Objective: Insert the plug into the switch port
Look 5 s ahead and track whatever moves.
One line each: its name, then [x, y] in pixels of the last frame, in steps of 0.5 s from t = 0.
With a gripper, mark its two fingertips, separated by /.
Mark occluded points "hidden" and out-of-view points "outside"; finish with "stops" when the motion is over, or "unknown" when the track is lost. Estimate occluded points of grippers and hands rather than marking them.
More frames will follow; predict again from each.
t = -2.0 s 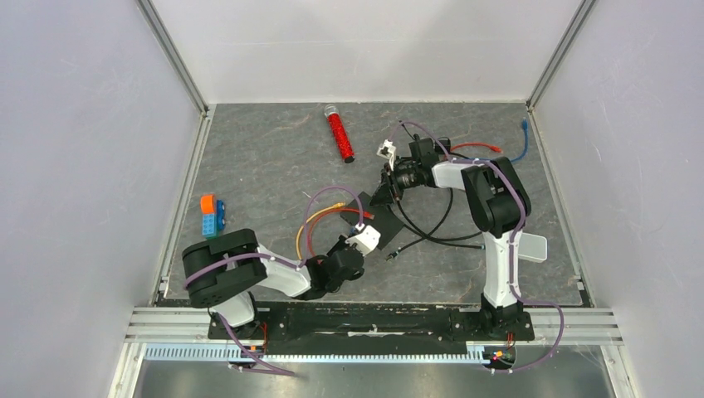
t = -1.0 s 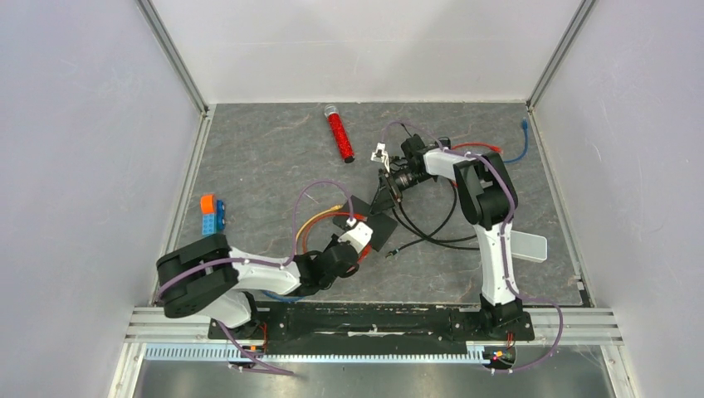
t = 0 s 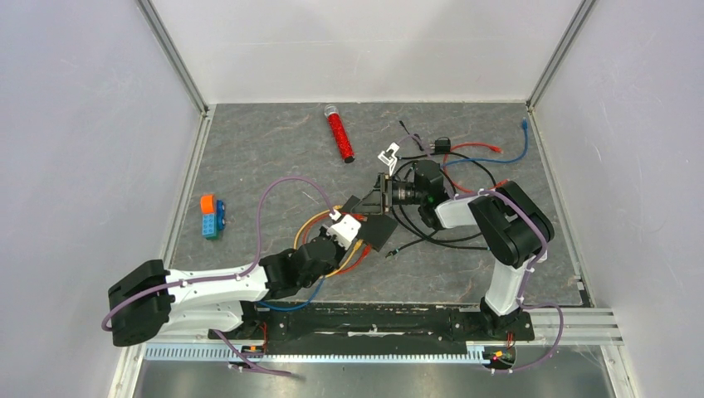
robot's left gripper: [346, 237]/[346, 237] [347, 236]/[347, 236] [341, 237]/[347, 241] [344, 235]/[350, 240] [347, 238]/[347, 238] [343, 238]/[343, 238] [334, 247]/[334, 247] [341, 249]/[341, 249] stops
robot's right gripper: [352, 210]/[354, 209] [349, 220]/[350, 220] [348, 219]/[348, 219] [348, 221]/[348, 221] [348, 221]/[348, 221] [360, 208]/[362, 207] [367, 182]/[374, 178] [365, 194]/[371, 190] [357, 204]/[361, 199] stops

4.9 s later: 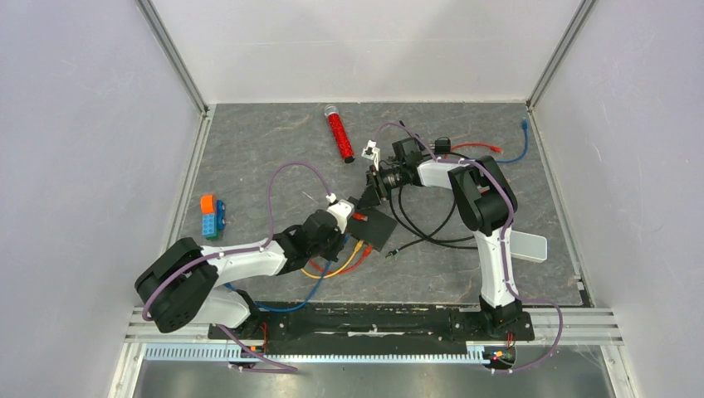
black network switch: [368, 222] [370, 224] [374, 222] [376, 221] [379, 213] [374, 202] stops
blue ethernet cable: [290, 283] [292, 282] [301, 284] [301, 283] [303, 274] [303, 263] stops
yellow ethernet cable: [326, 241] [328, 241] [334, 240] [335, 239] [336, 234] [336, 224] stops
red ethernet cable: [334, 243] [337, 243] [343, 241] [343, 241] [346, 234] [344, 225] stops
robot's left gripper: [342, 245]/[342, 245] [345, 245]/[345, 245] [351, 241]/[351, 241] [351, 240]/[351, 240] [354, 228]/[354, 228] [355, 223]/[355, 223] [351, 225]/[355, 227] [339, 205]/[357, 213] [294, 197]/[319, 203] [278, 208]/[303, 215] [275, 208]/[300, 215]
robot's right gripper: [358, 208]/[360, 203] [359, 212]/[361, 206] [361, 211]/[365, 205] [365, 210]/[369, 206] [369, 201]/[375, 198] [361, 193]/[366, 188] [368, 194]/[374, 190] [386, 185]/[395, 183] [427, 182]/[441, 177] [462, 159]/[474, 151] [489, 148]/[504, 148]

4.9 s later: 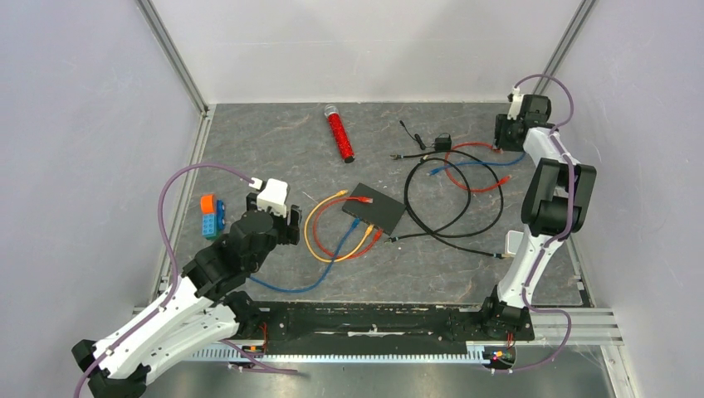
blue ethernet cable: [489, 157] [489, 158] [489, 160] [492, 158] [492, 131] [422, 181] [343, 234] stops
black power adapter: [442, 143] [442, 143] [442, 143] [442, 138] [442, 130] stops
robot's left gripper: [275, 208]/[300, 215] [276, 208]/[301, 215] [278, 206]/[302, 213] [277, 206]/[301, 212] [278, 203]/[301, 209] [296, 200]/[321, 210] [306, 209]/[329, 217] [344, 186]/[363, 196] [388, 184]/[398, 190] [392, 188]/[399, 192] [391, 192]/[396, 195]
robot's right gripper: [495, 146]/[509, 146] [474, 160]/[486, 153] [473, 168]/[483, 159] [484, 160]/[484, 159] [504, 103]/[505, 103] [408, 162]/[408, 163] [365, 192]/[368, 201] [424, 177]/[441, 184] [436, 181]/[456, 180] stops

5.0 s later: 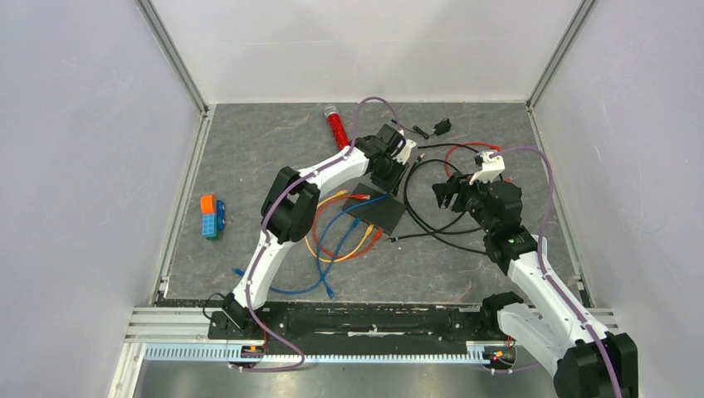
blue ethernet cable: [343, 233] [321, 245] [297, 262] [288, 270] stops
robot's left gripper: [391, 192]/[396, 195] [393, 190]/[393, 190] [339, 206]/[339, 206] [338, 224]/[338, 224] [344, 224]/[344, 224] [342, 226]/[342, 226] [344, 227]/[344, 227] [343, 227]/[343, 227] [344, 226]/[344, 226] stops
robot's right gripper: [435, 184]/[454, 182] [434, 186]/[452, 184] [400, 179]/[413, 174] [369, 171]/[379, 166] [365, 187]/[372, 183] [361, 192]/[365, 188] [360, 196]/[362, 191] [359, 197]/[362, 192] [360, 198]/[362, 194] stops

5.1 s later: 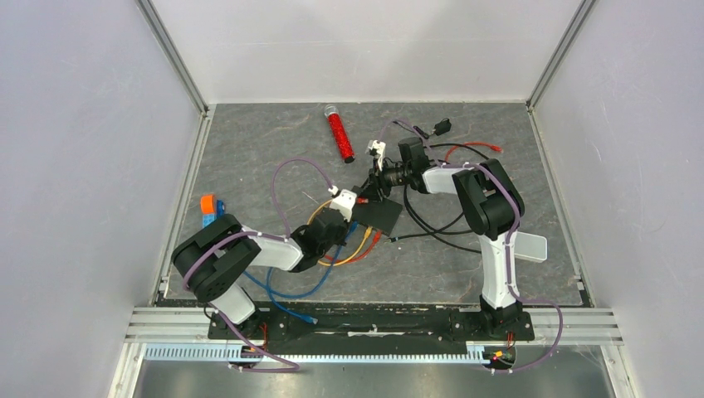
black network switch: [374, 212] [374, 209] [355, 206] [315, 185] [301, 147] [302, 134] stops
blue ethernet cable: [301, 269] [301, 267] [290, 266] [278, 262] [285, 231] [289, 213] stops
blue ethernet cable: [293, 272] [294, 271] [287, 269] [278, 266] [293, 232] [301, 212] stops
yellow ethernet cable: [337, 230] [335, 227] [320, 225] [294, 214] [289, 178] [292, 166] stops
red ethernet cable: [344, 231] [342, 228] [327, 226] [301, 212] [295, 174] [297, 160] stops
small white box: [527, 246] [527, 246] [527, 246] [527, 246] hidden hidden [526, 246] [521, 245] [481, 237] [417, 243] [403, 245]
black cable: [441, 210] [441, 210] [441, 210] [441, 210] [441, 210] [441, 210] [441, 210] [441, 210] [437, 211] [413, 213] [401, 208]
robot's left gripper: [345, 221]/[345, 221] [347, 217]/[347, 217] [330, 219]/[330, 219] [297, 207]/[297, 207] [289, 157]/[296, 155] [293, 152]/[315, 148] [292, 211]/[314, 214] [292, 212]/[315, 216] [300, 220]/[320, 224] [302, 224]/[322, 228] [308, 231]/[326, 235]
robot's right gripper: [358, 202]/[361, 195] [355, 197]/[360, 191] [353, 191]/[361, 189] [386, 150]/[399, 150] [425, 190]/[453, 187] [469, 192]/[503, 203] [544, 230]/[567, 258] [526, 230]/[548, 253] [482, 217]/[503, 231] [402, 221]/[422, 225] [390, 214]/[414, 211]

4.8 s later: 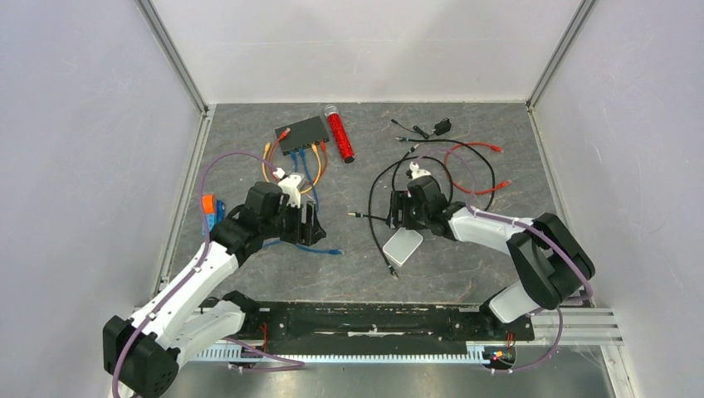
small white box: [403, 245] [403, 245] [404, 244] [409, 245] [414, 246] stops
robot's left gripper: [305, 229]/[324, 234] [333, 245]/[348, 248] [391, 267]/[399, 271] [386, 245]/[398, 249] [390, 249]/[403, 255] [409, 251]/[421, 256] [333, 203]/[350, 208] [320, 215]/[337, 223] [320, 215]/[336, 223] [334, 210]/[345, 225] [370, 216]/[370, 238]
robot's right gripper: [389, 220]/[410, 219] [401, 214]/[419, 209] [404, 209]/[414, 206] [414, 215]/[431, 213] [430, 199]/[450, 200] [429, 207]/[445, 205] [410, 261]/[421, 256] [404, 265]/[416, 260] [409, 273]/[420, 268] [411, 271]/[411, 270] [404, 249]/[405, 249]

